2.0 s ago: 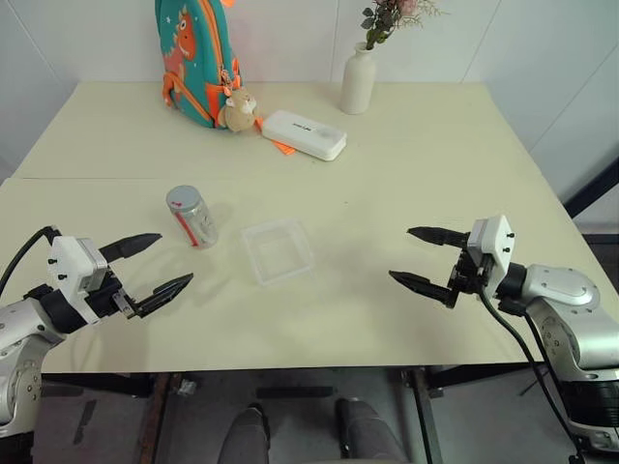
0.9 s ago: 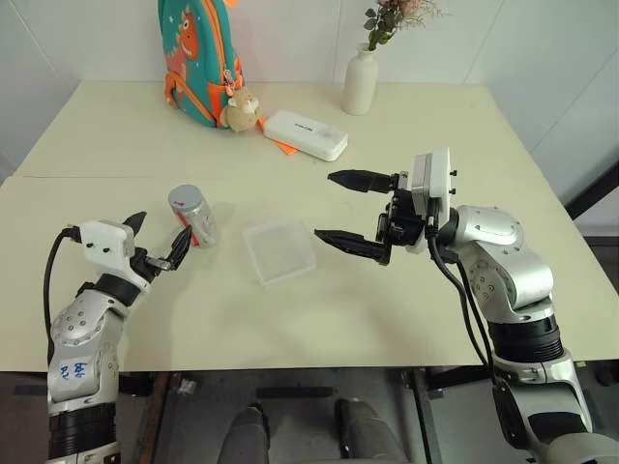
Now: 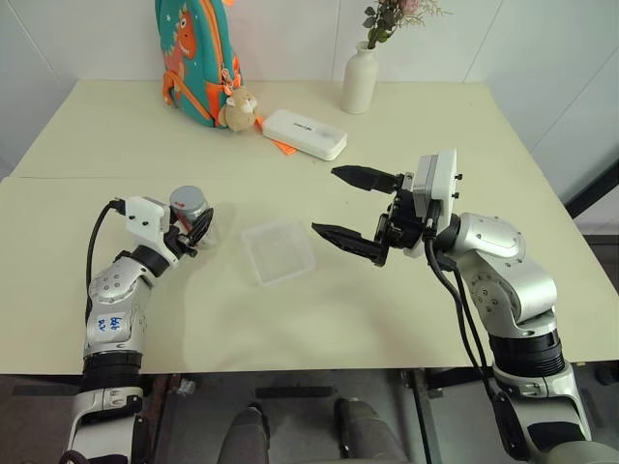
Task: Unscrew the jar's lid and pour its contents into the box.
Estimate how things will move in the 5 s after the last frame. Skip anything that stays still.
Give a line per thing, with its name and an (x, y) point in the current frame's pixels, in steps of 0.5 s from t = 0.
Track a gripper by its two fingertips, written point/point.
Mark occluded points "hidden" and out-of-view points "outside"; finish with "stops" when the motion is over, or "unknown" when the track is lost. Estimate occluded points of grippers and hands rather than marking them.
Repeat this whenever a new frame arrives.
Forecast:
silver jar with red stripe: (194, 219) (228, 208) (254, 224) (255, 225) (263, 230) (273, 239) (274, 236) (279, 229) (282, 223) (277, 224) (276, 225)
gray lid with red mark: (187, 199) (218, 183) (249, 198) (250, 199) (258, 204) (273, 214) (274, 210) (276, 200) (280, 192) (274, 195) (273, 196)
left gripper: (178, 204)/(213, 208) (221, 182)/(251, 204) (253, 194)/(268, 231) (254, 195)/(270, 232) (263, 199)/(282, 237) (282, 211)/(296, 250) (283, 208)/(296, 246) (284, 200)/(300, 236) (285, 194)/(303, 229) (281, 195)/(300, 228) (280, 196)/(299, 229)
right gripper: (331, 170)/(311, 225) (307, 153)/(285, 208) (265, 171)/(243, 219) (254, 172)/(232, 214) (253, 183)/(246, 222) (258, 189)/(267, 239) (253, 176)/(259, 236) (247, 161)/(245, 221) (248, 153)/(241, 212) (326, 145)/(318, 194) (267, 167)/(264, 227)

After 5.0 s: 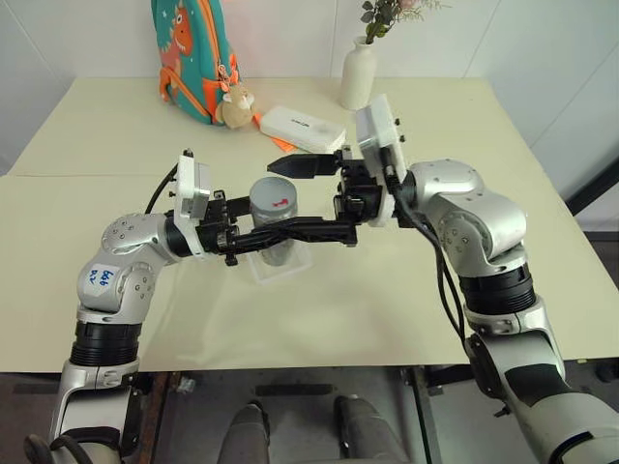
right gripper: (267, 167)/(264, 227) (283, 156)/(278, 208) (307, 144)/(300, 190) (309, 133)/(303, 177) (268, 148)/(262, 198) (247, 156)/(242, 210) (267, 156)/(261, 208) (271, 159)/(268, 210) (276, 161)/(273, 212) (289, 161)/(284, 209) (272, 170)/(273, 221)

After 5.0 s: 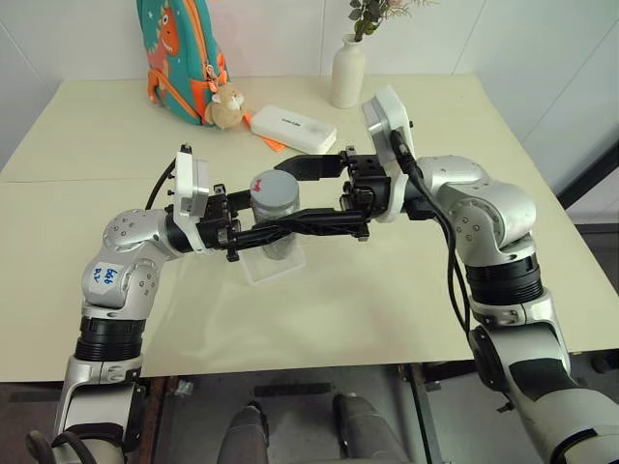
silver jar with red stripe: (277, 218) (279, 219) (277, 219) (268, 215) (251, 210) (244, 203) (208, 201) (219, 175) (227, 173) (236, 172) (212, 175)
gray lid with red mark: (275, 189) (276, 190) (275, 179) (307, 179) (391, 221) (389, 242) stops
left gripper: (280, 189)/(299, 224) (281, 191)/(300, 226) (280, 191)/(299, 225) (271, 188)/(291, 220) (251, 183)/(275, 211) (244, 176)/(269, 202) (212, 179)/(232, 201) (224, 159)/(244, 188) (238, 163)/(254, 184) (252, 167)/(264, 180) (223, 168)/(238, 176)
right gripper: (272, 170)/(273, 221) (261, 164)/(259, 214) (256, 154)/(253, 198) (293, 163)/(286, 189) (389, 209)/(371, 224) (395, 217)/(370, 236) (351, 188)/(339, 236) (351, 199)/(339, 245) (350, 199)/(336, 242) stops

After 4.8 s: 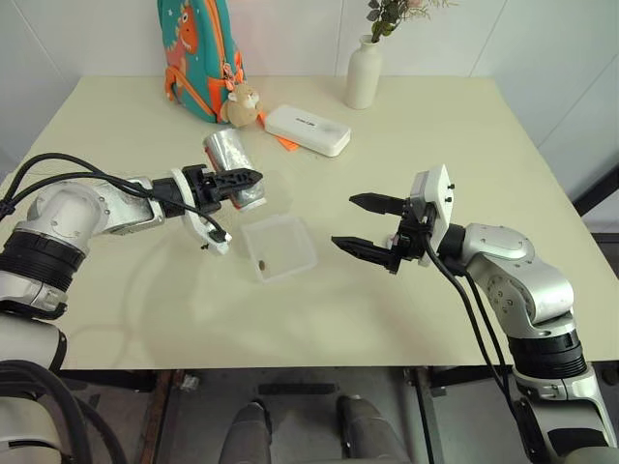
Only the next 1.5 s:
silver jar with red stripe: (235, 170) (178, 181) (122, 192) (115, 205)
left gripper: (252, 165)/(263, 176) (180, 172)/(200, 177) (107, 179)/(137, 179) (93, 197)/(132, 198)
right gripper: (349, 198)/(331, 238) (350, 203)/(335, 246) (352, 209)/(340, 254) (352, 208)/(340, 254)

